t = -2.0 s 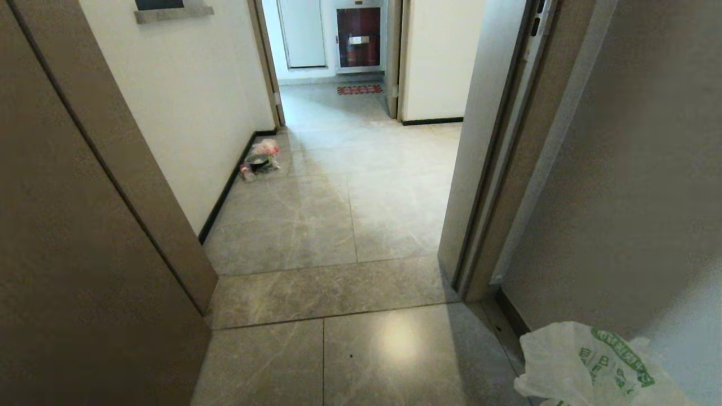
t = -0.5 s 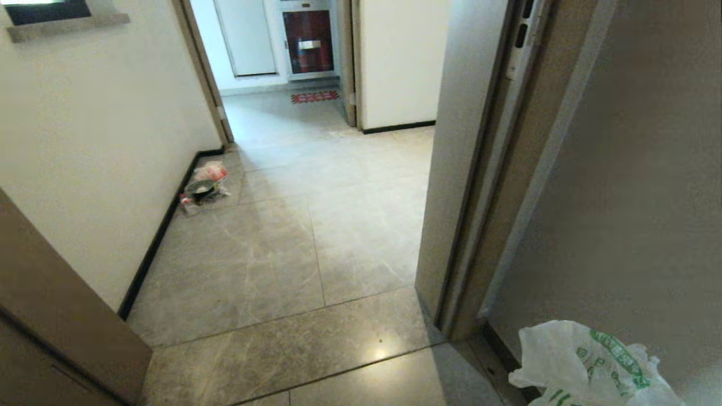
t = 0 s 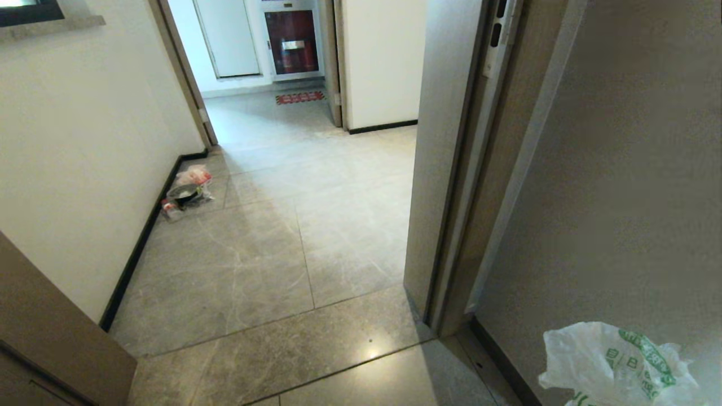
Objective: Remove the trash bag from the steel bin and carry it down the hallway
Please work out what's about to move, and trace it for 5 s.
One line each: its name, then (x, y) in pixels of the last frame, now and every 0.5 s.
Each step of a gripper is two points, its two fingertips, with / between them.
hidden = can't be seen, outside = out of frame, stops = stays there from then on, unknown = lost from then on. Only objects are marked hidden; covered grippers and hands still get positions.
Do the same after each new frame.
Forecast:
white plastic bag with green print: (616, 372) (609, 371) (603, 370) (604, 370) (605, 371) (604, 372) (602, 372) (602, 372) (603, 372) (604, 372) (596, 371)

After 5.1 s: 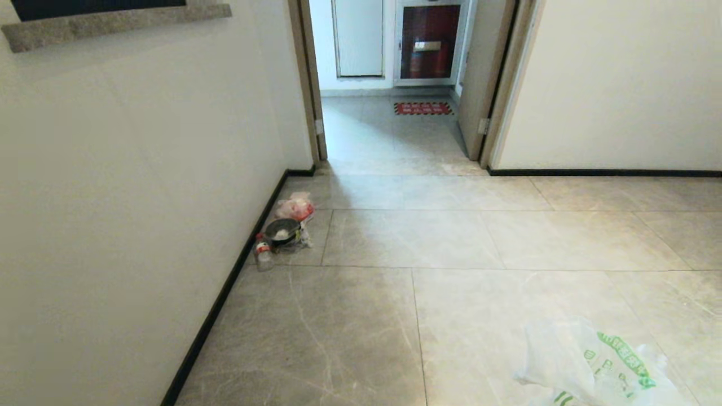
white plastic bag with green print: (594, 371) (619, 372) (594, 372) (598, 372) (601, 372) (605, 372) (603, 372) (606, 370) (610, 369) (599, 368) (604, 370)

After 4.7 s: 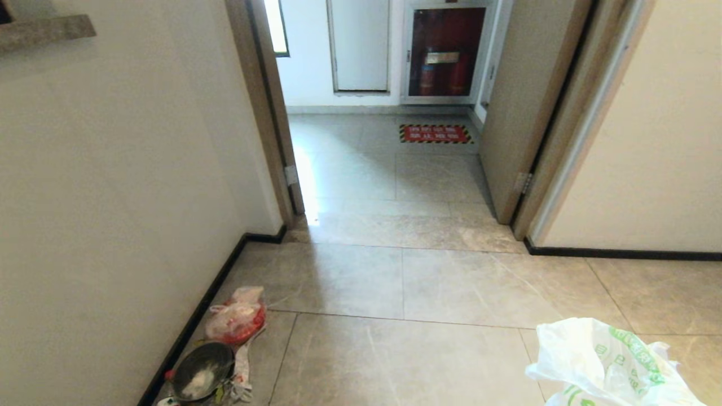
white plastic bag with green print: (606, 369) (602, 371) (588, 371) (607, 372) (600, 372) stops

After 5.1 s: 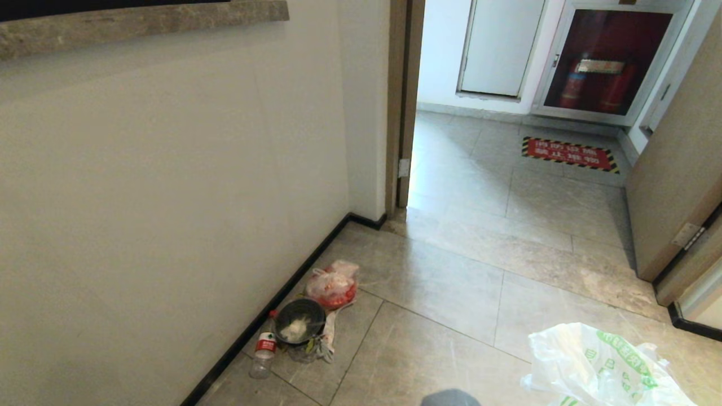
white plastic bag with green print: (599, 372) (610, 373) (599, 372) (604, 372) (600, 372) (599, 371) (596, 372) (600, 371) (599, 367) (598, 363) (600, 354)

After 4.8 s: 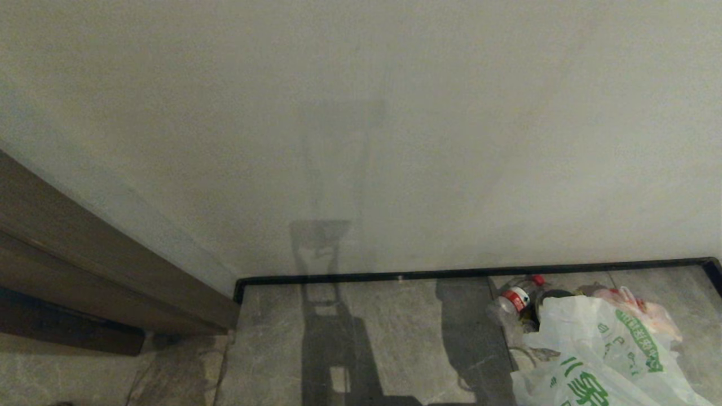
white plastic bag with green print: (598, 361) (602, 343) (606, 325) (606, 308) (581, 294) (533, 291) (511, 290) stops
robot's right gripper: outside outside outside (699, 278)/(701, 278) (612, 290)/(629, 284) (622, 315)/(670, 298) outside outside outside outside outside

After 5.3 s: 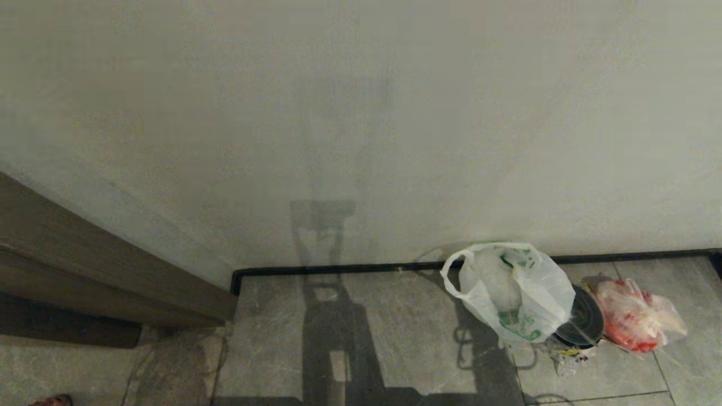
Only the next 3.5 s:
white plastic bag with green print: (510, 291) (504, 303) (498, 315) (493, 327) (490, 339) stops

